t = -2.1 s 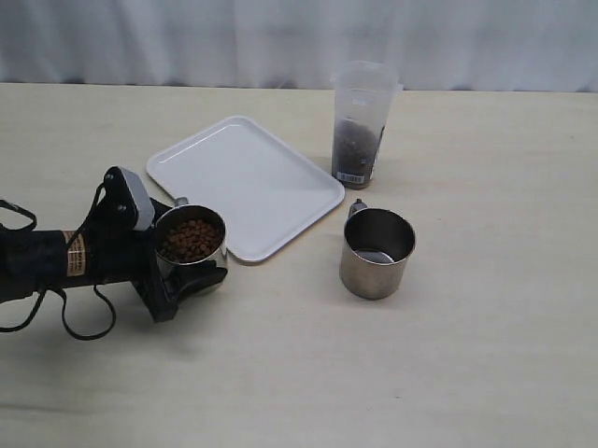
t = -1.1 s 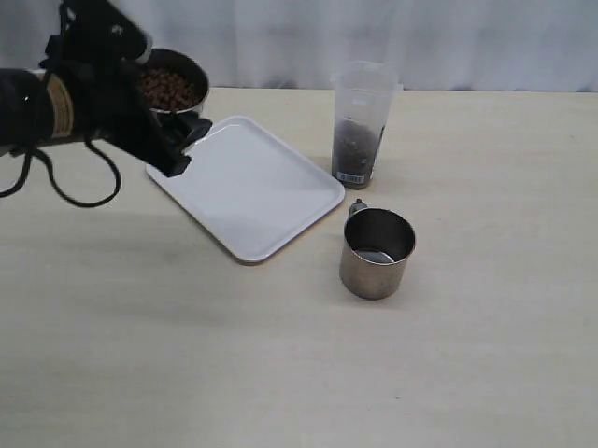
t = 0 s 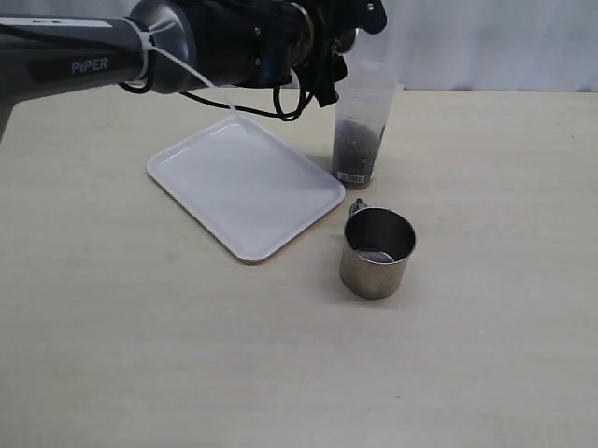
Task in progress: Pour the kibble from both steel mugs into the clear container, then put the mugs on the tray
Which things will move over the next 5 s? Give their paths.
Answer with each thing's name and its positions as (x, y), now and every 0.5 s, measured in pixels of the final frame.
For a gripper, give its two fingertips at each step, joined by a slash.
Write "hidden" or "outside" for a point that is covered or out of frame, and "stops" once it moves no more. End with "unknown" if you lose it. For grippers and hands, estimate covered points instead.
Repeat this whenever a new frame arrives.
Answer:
steel mug: (327, 31) (332, 29) (338, 26) (337, 24) (336, 23) (338, 22) (340, 21) (342, 20) (344, 18) (344, 16) (348, 15)
robot's left gripper: (315, 0)/(334, 50) outside/(350, 49) outside/(350, 39) outside/(345, 46) outside/(340, 49) outside/(343, 41) outside/(344, 40) outside/(342, 39) outside/(346, 39) outside/(340, 35) outside/(343, 36)

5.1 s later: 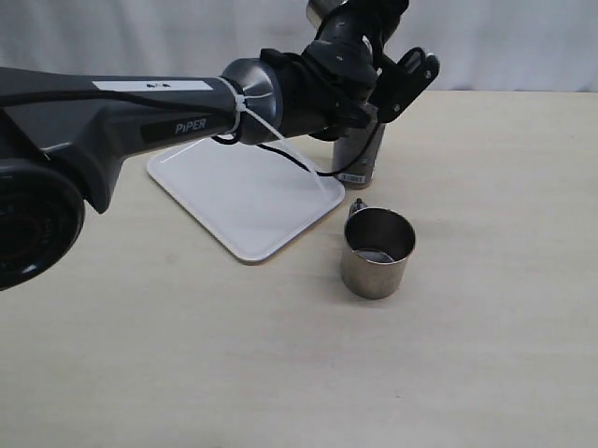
steel mug: (349, 15) (354, 11) (357, 7) (357, 3) (354, 8) (352, 13) (333, 11) (292, 29) (262, 73) (238, 100) (235, 132)
robot's left gripper: outside/(344, 36) outside/(347, 34) outside/(346, 31) outside outside/(348, 15) outside/(329, 22) outside/(322, 25) outside/(289, 45) (274, 66)/(274, 110) (243, 93)/(263, 120) (235, 120)/(259, 140)

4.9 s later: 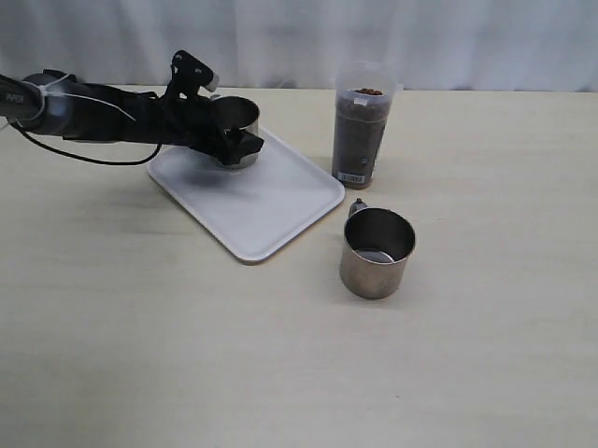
steel mug: (234, 132) (239, 134) (250, 142) (261, 147) (268, 151) stops
robot's left gripper: (235, 121)/(259, 140) (244, 122)/(269, 144) (254, 123)/(275, 149) (239, 150)/(249, 167) (185, 139)/(185, 139) (133, 140)/(133, 140) outside outside outside stops

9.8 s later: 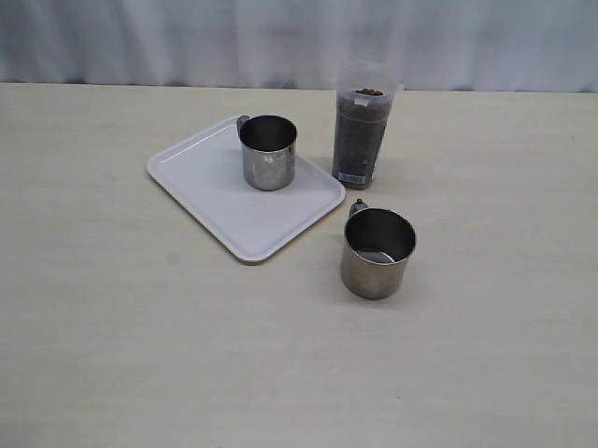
steel mug: (377, 251) (377, 251) (377, 251) (377, 251) (377, 251) (377, 251) (377, 251) (377, 251) (377, 257) (376, 264) (378, 269)
robot's right gripper: outside outside outside outside outside outside outside (419, 194)/(465, 159) (390, 222)/(431, 181) (365, 245)/(399, 206) (368, 205)/(409, 170)

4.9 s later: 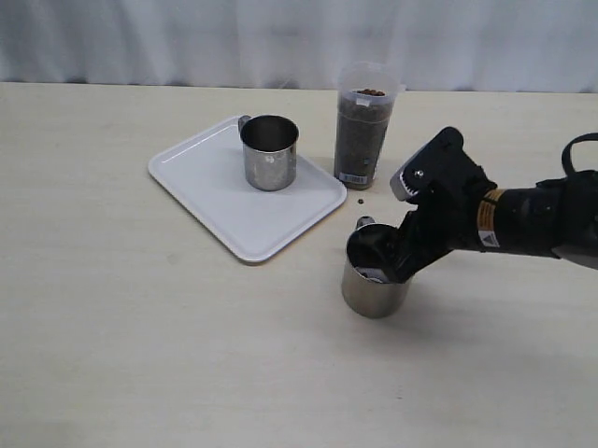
steel mug: (377, 269) (378, 269) (378, 269) (398, 266) (402, 266) (402, 266) (402, 266) (402, 266) (384, 250) (361, 229) (339, 208)
robot's right gripper: (362, 233)/(396, 195) (377, 244)/(418, 208) (362, 276)/(394, 235) (359, 284)/(389, 243) (371, 225)/(412, 186) (395, 255)/(441, 226) (389, 273)/(431, 244) (379, 287)/(417, 260) (371, 276)/(410, 251) (371, 270)/(407, 248) (335, 234)/(369, 208)

